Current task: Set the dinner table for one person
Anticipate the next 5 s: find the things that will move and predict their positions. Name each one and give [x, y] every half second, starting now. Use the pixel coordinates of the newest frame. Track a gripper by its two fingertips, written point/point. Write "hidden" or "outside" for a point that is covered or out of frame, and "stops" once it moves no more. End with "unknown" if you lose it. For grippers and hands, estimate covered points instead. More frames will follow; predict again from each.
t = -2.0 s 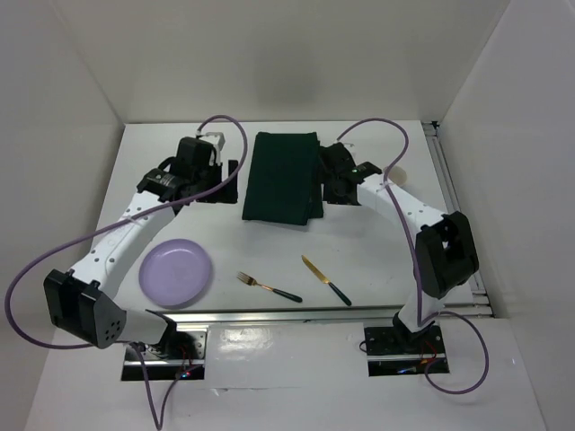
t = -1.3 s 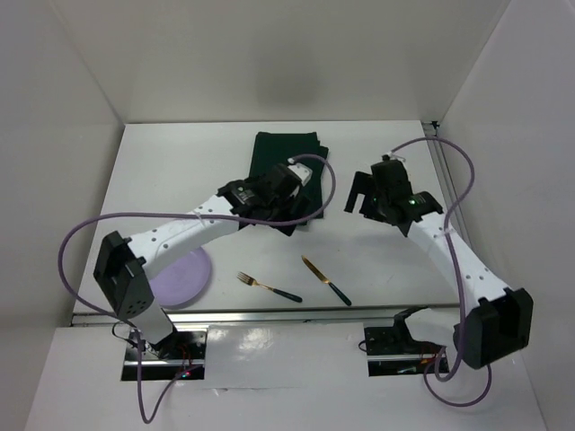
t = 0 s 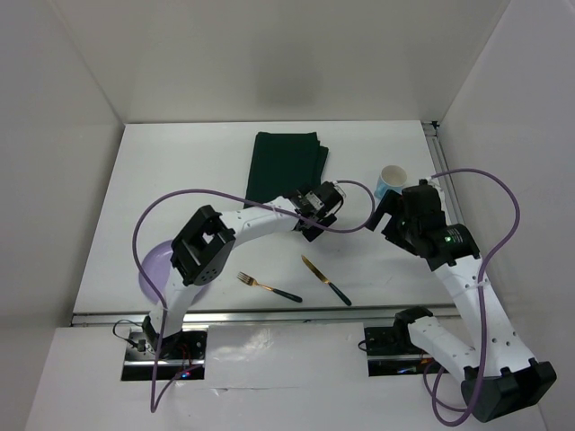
dark green cloth placemat: [284, 178] [284, 178] [285, 177] [283, 176] [275, 177] [273, 178] [268, 172] [259, 159] [247, 155] [252, 178] [262, 126]
robot's left gripper: [289, 210]/[306, 230] [287, 212]/[303, 232] [293, 213]/[294, 215] [265, 171]/[267, 172] [228, 170]/[230, 170] [231, 175]/[233, 174] [226, 173]/[228, 173] [210, 144]/[212, 144] [182, 161]/[183, 159] [173, 134]/[174, 132] [187, 86]/[188, 85]
robot's right gripper: [368, 222]/[396, 238] [368, 222]/[397, 238] [364, 224]/[392, 238] [325, 219]/[351, 227] [304, 212]/[325, 228] [297, 208]/[312, 225] [300, 205]/[303, 210] [305, 180]/[305, 180] [324, 147]/[324, 147] [331, 138]/[331, 138] [337, 71]/[337, 71]

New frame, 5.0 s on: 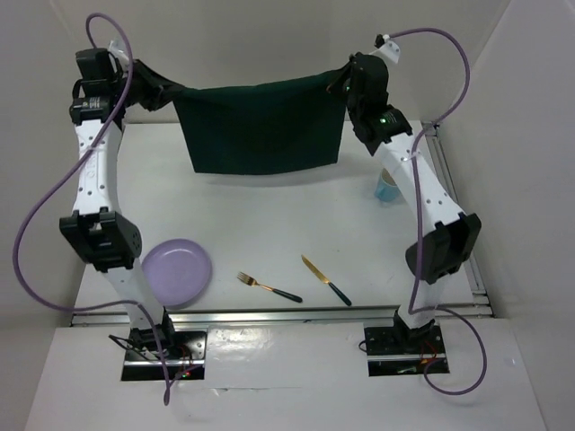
dark green cloth placemat: [261, 126] [276, 130] [282, 188] [284, 203] [284, 203] [282, 194] stops
robot's left gripper: [182, 89]/[183, 87] [201, 117]/[201, 115] [193, 207]/[208, 186] [224, 189]/[224, 189] [221, 210]/[221, 210] [221, 193]/[221, 193] [217, 200]/[217, 200] [216, 204]/[216, 204] [195, 198]/[212, 190] [157, 169]/[181, 155] [152, 182]/[176, 168]
robot's right gripper: [336, 73]/[336, 73] [340, 97]/[340, 97] [329, 181]/[354, 193] [328, 176]/[328, 176] [330, 207]/[330, 207] [327, 207]/[327, 207] [327, 206]/[327, 206] [328, 207]/[328, 207] [312, 192]/[326, 196] [211, 255]/[234, 248] [197, 271]/[209, 267]

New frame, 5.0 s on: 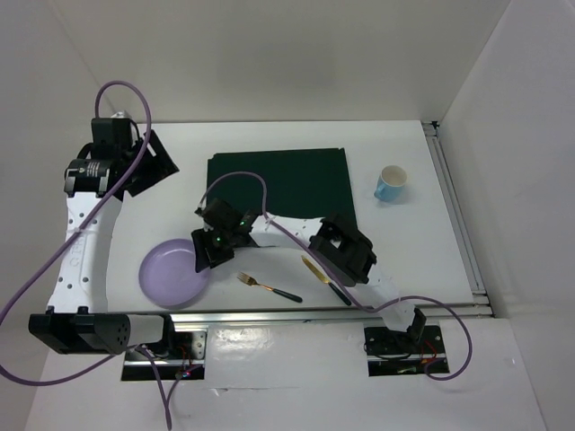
purple plate: [175, 272] [173, 265] [261, 178] [278, 194] stops
light blue mug: [391, 183] [391, 183] [391, 183] [391, 183] [391, 183] [391, 183] [391, 182] [388, 170] [338, 154] [330, 158] [330, 160]
robot's left gripper: [152, 182]/[176, 168] [150, 173]/[174, 159] [159, 175]/[181, 162] [165, 179]/[188, 166] [169, 177]/[191, 164] [202, 178]/[224, 171] [204, 177]/[226, 170] [202, 177]/[225, 171] [180, 177]/[206, 168] [178, 180]/[203, 171] [178, 184]/[203, 175]
robot's right gripper: [197, 271]/[209, 267] [209, 250]/[209, 250] [297, 181]/[297, 181] [307, 198]/[309, 199] [314, 164]/[335, 169] [398, 169]/[418, 183] [398, 181]/[406, 186] [406, 175]/[406, 175] [346, 142]/[346, 142] [343, 157]/[343, 158] [336, 154]/[347, 158]

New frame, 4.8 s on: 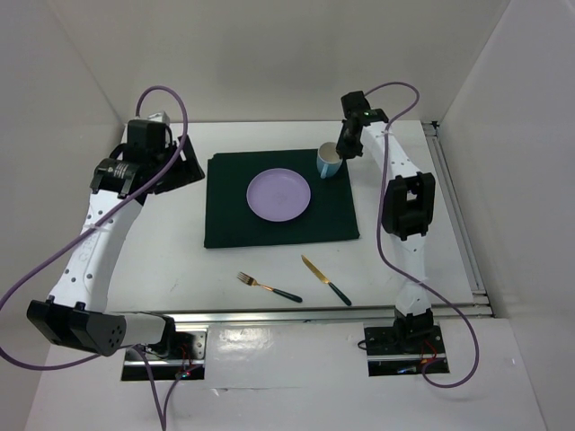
gold knife with dark handle: [326, 280] [326, 280] [326, 280] [326, 280] [326, 280] [325, 280] [330, 250] [333, 216] [332, 207] stops
robot's left gripper: [178, 182]/[203, 173] [183, 192]/[208, 184] [211, 249]/[233, 241] [215, 236]/[237, 227] [217, 238]/[239, 230] [218, 234]/[240, 228] [216, 227]/[237, 221] [216, 224]/[234, 218] [218, 225]/[237, 220] [225, 231]/[247, 225] [247, 269]/[272, 258]
robot's right gripper: [343, 157]/[344, 157] [328, 146]/[352, 154] [323, 198]/[351, 200] [320, 279]/[346, 282] [322, 294]/[346, 294] [325, 292]/[331, 292] [324, 267]/[330, 267] [334, 223]/[340, 223] [332, 216]/[337, 216] [332, 216]/[339, 216] [322, 208]/[348, 208]

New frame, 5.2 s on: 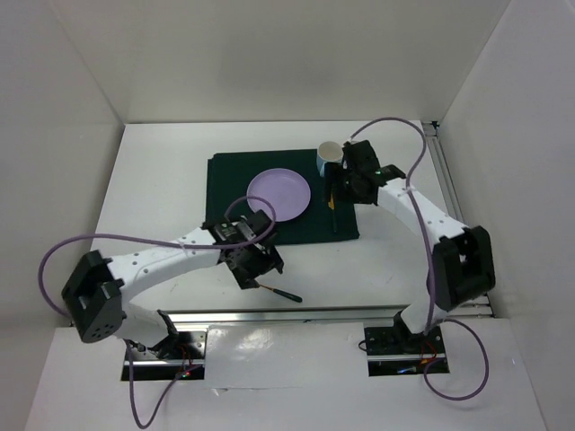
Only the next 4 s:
gold fork with dark handle: [270, 288] [270, 288] [273, 287] [261, 276] [249, 227] [237, 195] [236, 197] stops
robot's left gripper: [258, 285]/[280, 271] [273, 300]/[290, 284] [280, 306]/[293, 293] [276, 297]/[277, 296] [252, 222]/[256, 221] [232, 212]/[235, 212] [232, 213]/[235, 213] [226, 213]/[233, 213] [218, 191]/[244, 190]
robot's right gripper: [325, 198]/[352, 200] [337, 193]/[365, 195] [340, 195]/[368, 196] [345, 193]/[374, 194] [354, 190]/[383, 192] [359, 193]/[389, 197] [360, 194]/[389, 198] [362, 193]/[393, 199] [368, 191]/[399, 199]

